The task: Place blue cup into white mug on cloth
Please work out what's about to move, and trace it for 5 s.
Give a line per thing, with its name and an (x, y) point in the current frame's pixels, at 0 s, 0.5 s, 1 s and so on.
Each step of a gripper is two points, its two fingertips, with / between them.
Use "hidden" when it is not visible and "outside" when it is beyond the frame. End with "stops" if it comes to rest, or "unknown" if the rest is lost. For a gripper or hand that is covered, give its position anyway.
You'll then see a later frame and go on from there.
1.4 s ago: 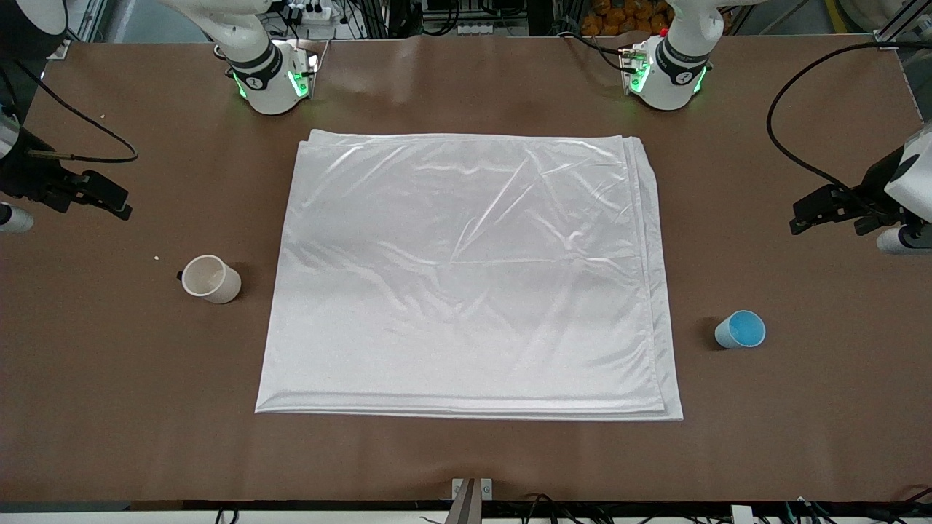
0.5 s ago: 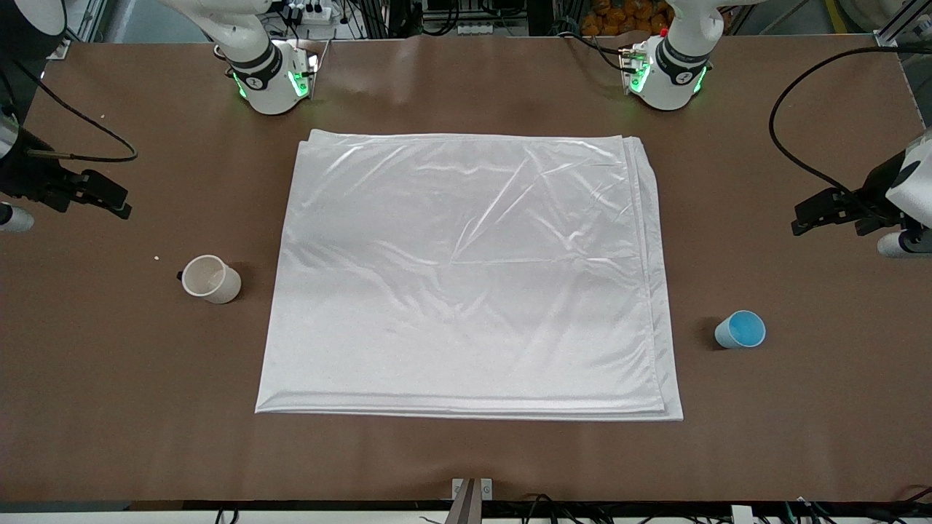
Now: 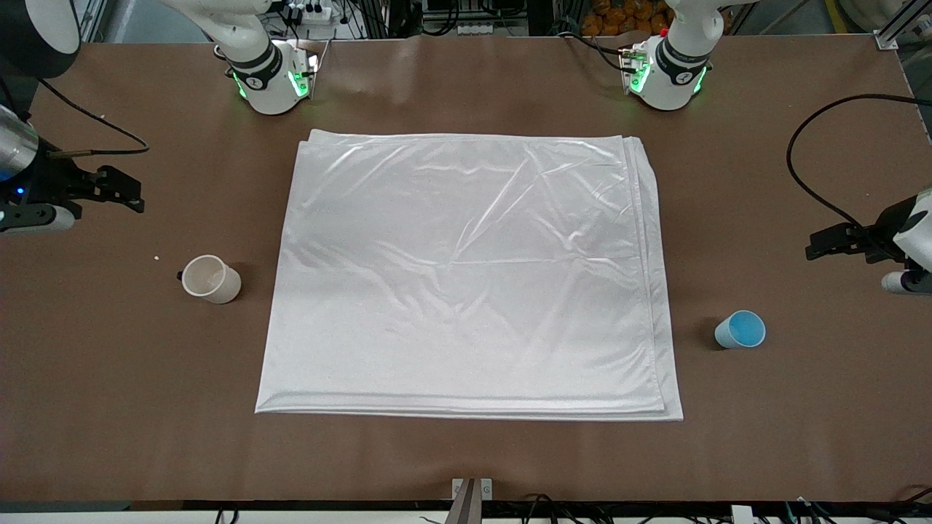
white mug: (210, 279) (210, 279) (210, 279) (210, 279) (210, 279) (210, 279) (210, 281) (211, 284) (211, 288) (247, 293) (303, 294)
blue cup: (740, 330) (740, 330) (740, 330) (738, 330) (734, 330) (731, 330) (733, 334) (739, 340) (746, 347) (745, 349) (728, 353)
robot's left gripper: (809, 255)/(864, 258) (793, 290)/(843, 294) (775, 317)/(820, 321) (767, 328)/(809, 331) (746, 335)/(787, 339) (732, 337)/(762, 337) (735, 339)/(737, 339) (740, 343)/(742, 343) (756, 349)/(758, 349) (764, 351)/(766, 351) (740, 353)/(742, 353)
robot's right gripper: (83, 213)/(140, 207) (110, 239)/(159, 217) (133, 267)/(168, 232) (151, 290)/(168, 250) (162, 306)/(169, 267) (165, 308)/(170, 270) (173, 304)/(177, 267) (181, 295)/(184, 273) (182, 294)/(184, 286) (210, 303)/(211, 295) (274, 307)/(276, 298)

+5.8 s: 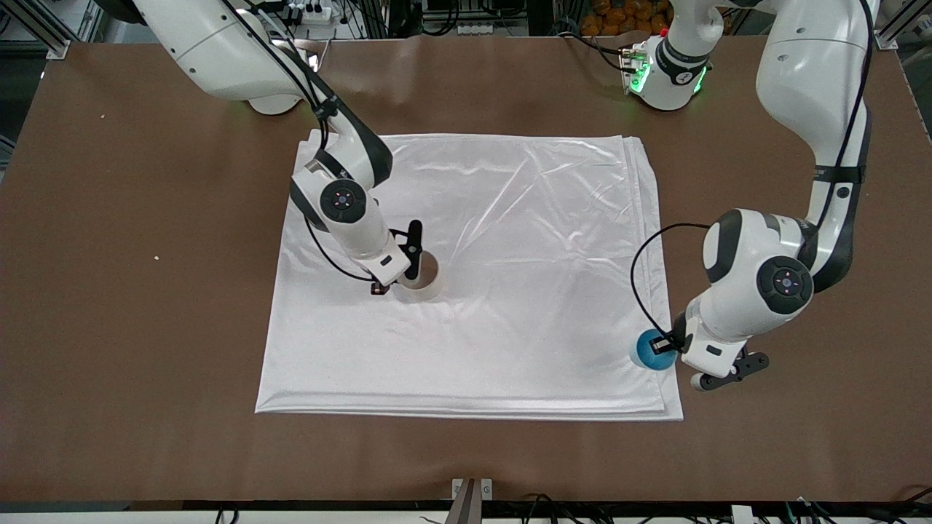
white mug: (419, 274) (435, 271) (451, 268) stops
blue cup: (654, 349) (604, 328) (555, 306) (539, 300) (513, 283) (484, 265) (455, 250) (451, 258) stops
robot's left gripper: (662, 347)/(664, 347) (618, 327)/(620, 326) (565, 304)/(567, 303) (549, 297)/(551, 297) (524, 282)/(526, 281) (499, 264)/(500, 263) (468, 242)/(470, 241) (465, 255)/(467, 254) (460, 261)/(467, 259) (443, 267)/(479, 257) (489, 302)/(528, 287)
robot's right gripper: (388, 282)/(389, 274) (409, 278)/(410, 270) (417, 278)/(418, 264) (404, 287)/(408, 258) (341, 259)/(355, 227) (263, 234)/(291, 197) (184, 227)/(223, 193) (134, 231)/(180, 200) (121, 224)/(180, 199) (110, 216)/(172, 204) (108, 214)/(170, 206)

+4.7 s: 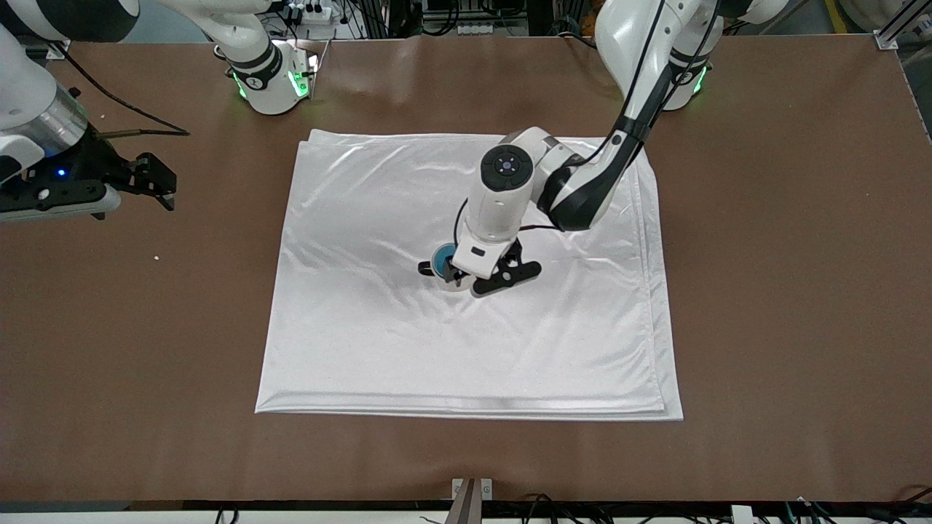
robot's left gripper: (458, 282)/(497, 269) (521, 316)/(561, 300) (620, 344)/(661, 330) (720, 316)/(769, 312) (757, 235)/(811, 232) (793, 190)/(847, 187) (806, 181)/(867, 180) (793, 171)/(854, 172) stops
robot's right gripper: (106, 214)/(169, 206) (96, 214)/(157, 209) (84, 217)/(144, 214) (65, 218)/(124, 217) (66, 223)/(124, 223) stops

